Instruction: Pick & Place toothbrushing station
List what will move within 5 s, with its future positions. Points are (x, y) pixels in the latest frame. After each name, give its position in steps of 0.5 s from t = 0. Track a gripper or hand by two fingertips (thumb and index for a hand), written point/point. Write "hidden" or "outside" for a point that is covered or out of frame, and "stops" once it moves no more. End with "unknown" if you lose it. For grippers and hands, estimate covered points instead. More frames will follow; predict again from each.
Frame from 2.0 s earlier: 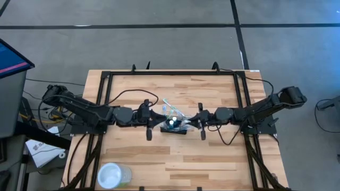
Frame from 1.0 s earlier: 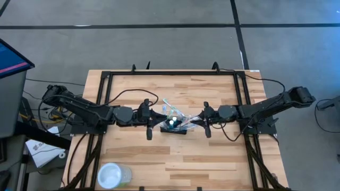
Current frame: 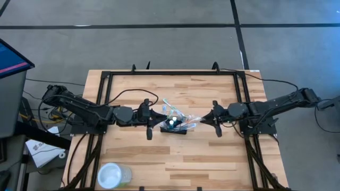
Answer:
robot's left gripper: (167, 117)/(167, 118) (167, 117)/(167, 118) (167, 117)/(167, 118) (167, 117)/(167, 118) (167, 117)/(167, 118) (167, 117)/(167, 118) (167, 117)/(167, 118) (159, 109)/(159, 110) (139, 108)/(139, 109) (137, 113)/(138, 114) (138, 113)/(138, 114)
robot's right gripper: (200, 121)/(200, 120) (201, 119)/(201, 117) (197, 117)/(197, 116) (192, 121)/(192, 121) (189, 123)/(189, 123) (189, 126)/(189, 124) (192, 125)/(192, 122) (200, 118)/(200, 115) (211, 111)/(211, 108) (215, 112)/(215, 110) (212, 115)/(212, 113)

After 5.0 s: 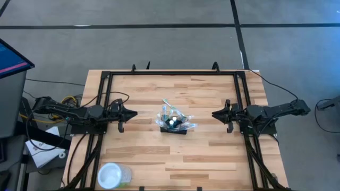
human hand: outside outside outside outside (1, 171)/(9, 167) (1, 171)/(9, 168) (2, 178)/(9, 170) outside (1, 170)/(7, 167) stops
robot's left gripper: (138, 113)/(138, 114) (138, 113)/(138, 114) (137, 113)/(137, 114) (135, 119)/(135, 120) (136, 115)/(136, 116) stops

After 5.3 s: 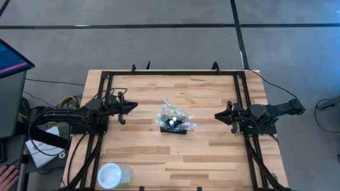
green and white toothbrush: (174, 108) (174, 108) (174, 108) (174, 108) (174, 108) (174, 108) (174, 108) (173, 107) (172, 101) (167, 101) (163, 102)
robot's left gripper: (138, 104)/(138, 105) (149, 101)/(149, 102) (156, 98)/(156, 100) (162, 99)/(163, 103) (165, 100)/(166, 104) (167, 96)/(168, 101) (167, 98)/(168, 103) (165, 100)/(165, 104) (162, 102)/(162, 102) (159, 101)/(159, 101) (154, 100)/(154, 100)

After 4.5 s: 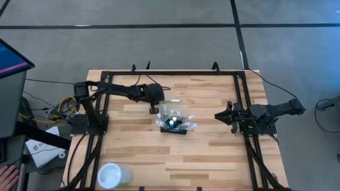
green and white toothbrush: (167, 101) (163, 102) (156, 104) (152, 105) (150, 107) (148, 109) (151, 114) (157, 117) (160, 117) (164, 119) hidden
robot's left gripper: (159, 101)/(159, 101) (154, 100)/(154, 100) (148, 99)/(148, 99) (142, 102)/(142, 102) (138, 100)/(138, 100) (137, 103)/(137, 103) (140, 106)/(140, 106) (146, 106)/(146, 106) (151, 106)/(151, 106) (156, 110)/(156, 110) (162, 114)/(162, 114)

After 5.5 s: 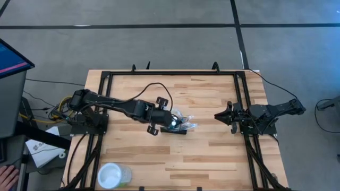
robot's left gripper: (165, 115)/(165, 115) (164, 115)/(164, 116) (165, 112)/(165, 116) (159, 104)/(159, 108) (149, 103)/(150, 107) (145, 105)/(146, 108) (144, 108)/(145, 111) (139, 109)/(139, 113) (136, 115)/(136, 118) stops

